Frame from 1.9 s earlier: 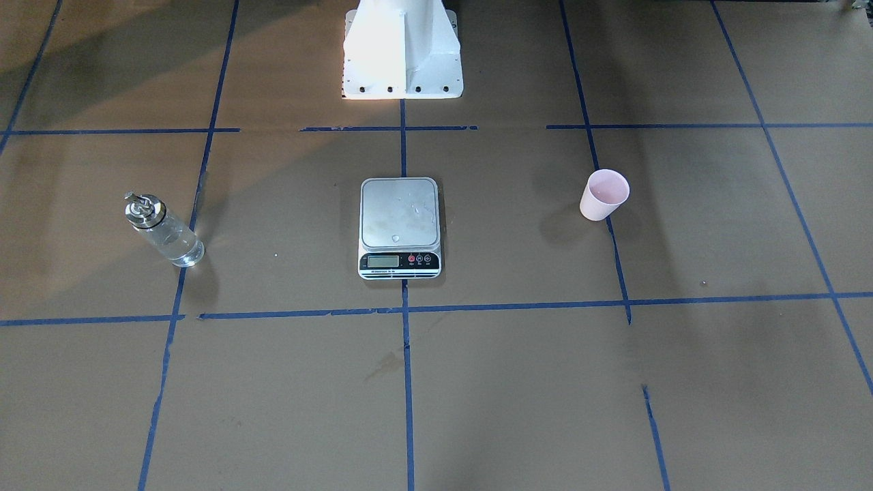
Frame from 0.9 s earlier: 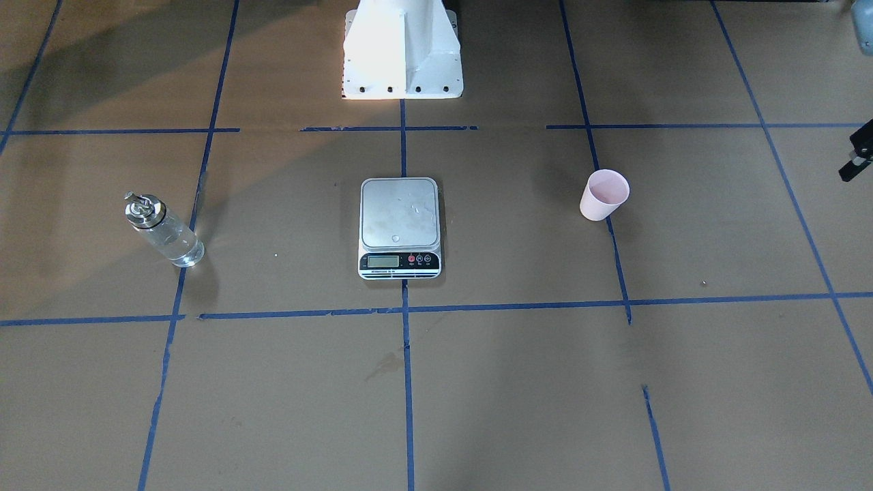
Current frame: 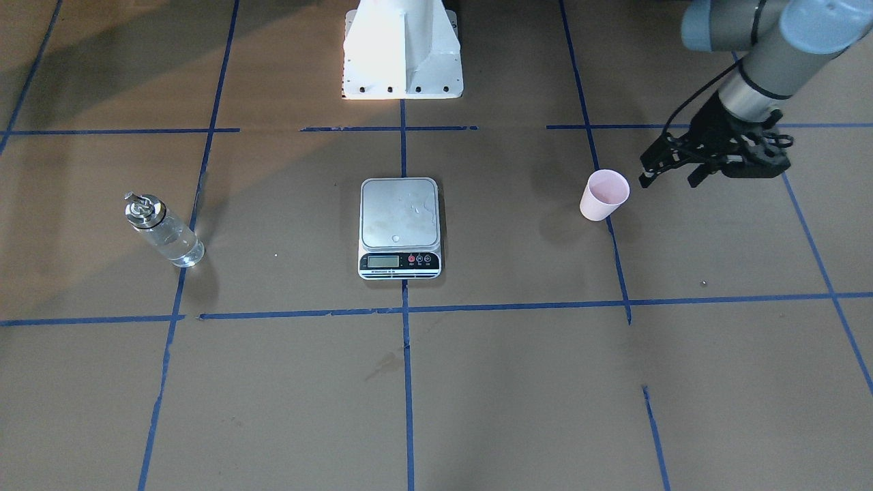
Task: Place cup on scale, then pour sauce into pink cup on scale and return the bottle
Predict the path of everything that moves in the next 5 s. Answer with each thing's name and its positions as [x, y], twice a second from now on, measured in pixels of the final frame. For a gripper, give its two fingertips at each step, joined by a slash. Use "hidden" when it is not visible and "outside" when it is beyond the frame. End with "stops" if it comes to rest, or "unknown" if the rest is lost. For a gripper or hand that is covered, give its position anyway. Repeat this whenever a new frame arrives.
pink cup: [603, 195] [603, 195] [603, 194] [602, 191] [600, 188] [565, 182] [516, 175] [471, 185] [427, 196] [401, 201] [401, 200]
robot's left gripper: [692, 183]/[647, 182] [649, 175]/[607, 179] [654, 178]/[613, 184] [648, 180]/[609, 186] [625, 183]/[616, 184] [626, 173]/[624, 173] [535, 163]/[533, 163] [431, 177]/[429, 178] [419, 189]/[418, 190] [425, 176]/[409, 182] [476, 147]/[426, 159]

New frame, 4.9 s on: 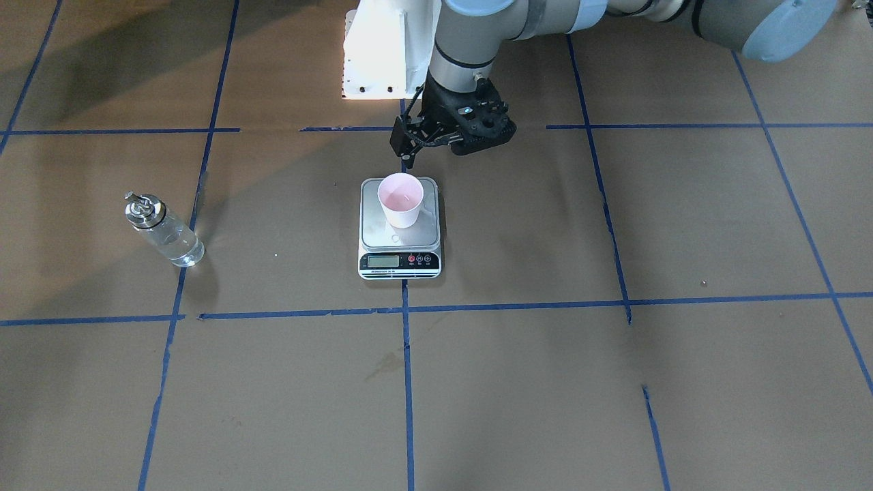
clear glass bottle with metal spout: [165, 230] [165, 230] [165, 230] [165, 230] [165, 230] [165, 230] [166, 231] [170, 233] [173, 233] [176, 232] [201, 220]
robot's left gripper: [457, 150]/[411, 163] [562, 154]/[505, 160] [752, 183]/[684, 179] outside/[854, 196] outside stops
robot's right gripper: outside [68, 120]/[13, 120] [154, 131]/[100, 128] [169, 160]/[113, 159] [176, 200]/[122, 201] [193, 211]/[139, 214] [207, 220]/[153, 224] [202, 230]/[146, 234] [198, 245]/[142, 247] [196, 254]/[155, 257] [232, 232]/[188, 235]

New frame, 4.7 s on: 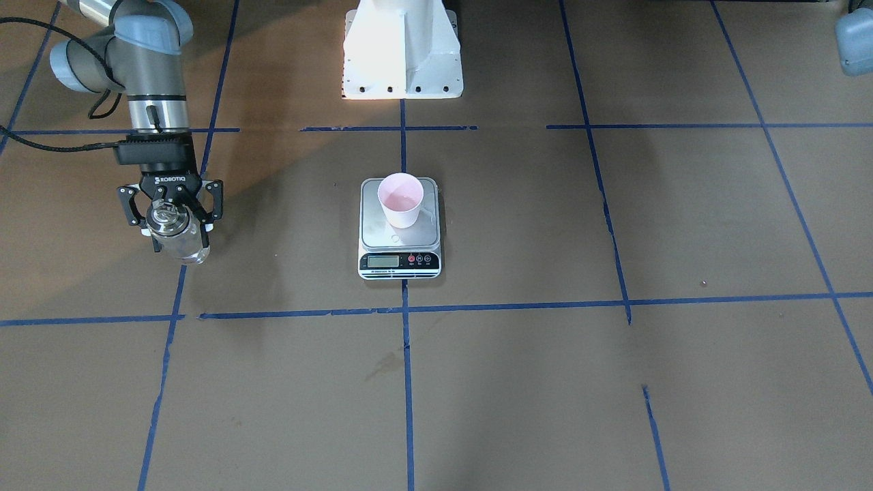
clear glass bottle with metal spout: [177, 232] [220, 210] [262, 189] [274, 188] [275, 193] [279, 192] [283, 190] [288, 191] [295, 194] [308, 192] [283, 196]
robot's right gripper: [205, 246]/[163, 251] [255, 220]/[209, 221] [286, 197]/[250, 194] [281, 210]/[257, 201] [279, 213]/[267, 202] [282, 214]/[278, 202] [277, 212]/[280, 198] [281, 210]/[285, 194] [293, 215]/[285, 201] [318, 211]/[296, 202] [305, 209]/[269, 207]

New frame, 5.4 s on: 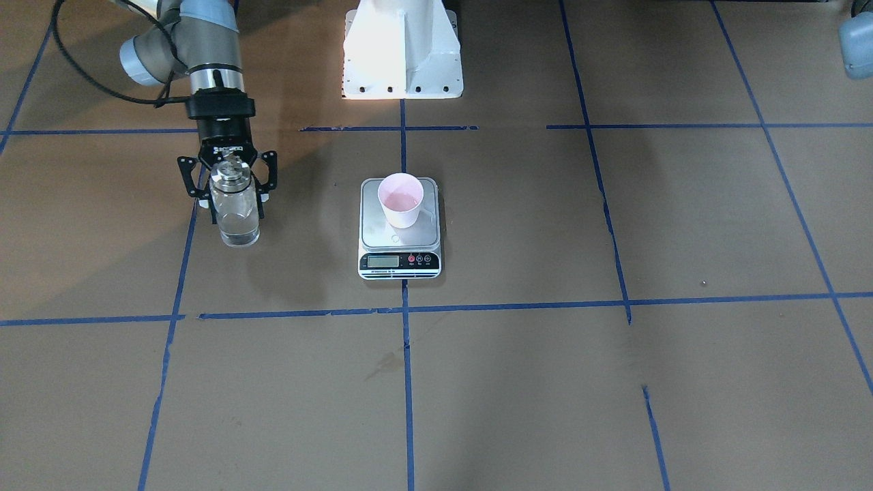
clear glass bottle with metal spout: [236, 203] [174, 222] [147, 232] [147, 234] [154, 234] [161, 233] stops
robot's right gripper: [260, 219]/[218, 224] [191, 234]/[152, 240] [172, 252]/[137, 254] [175, 252]/[139, 254] [179, 251]/[139, 253] [192, 242]/[141, 245] [199, 214]/[146, 214] [194, 177]/[142, 176] [173, 131]/[118, 128] [83, 101]/[18, 105] outside

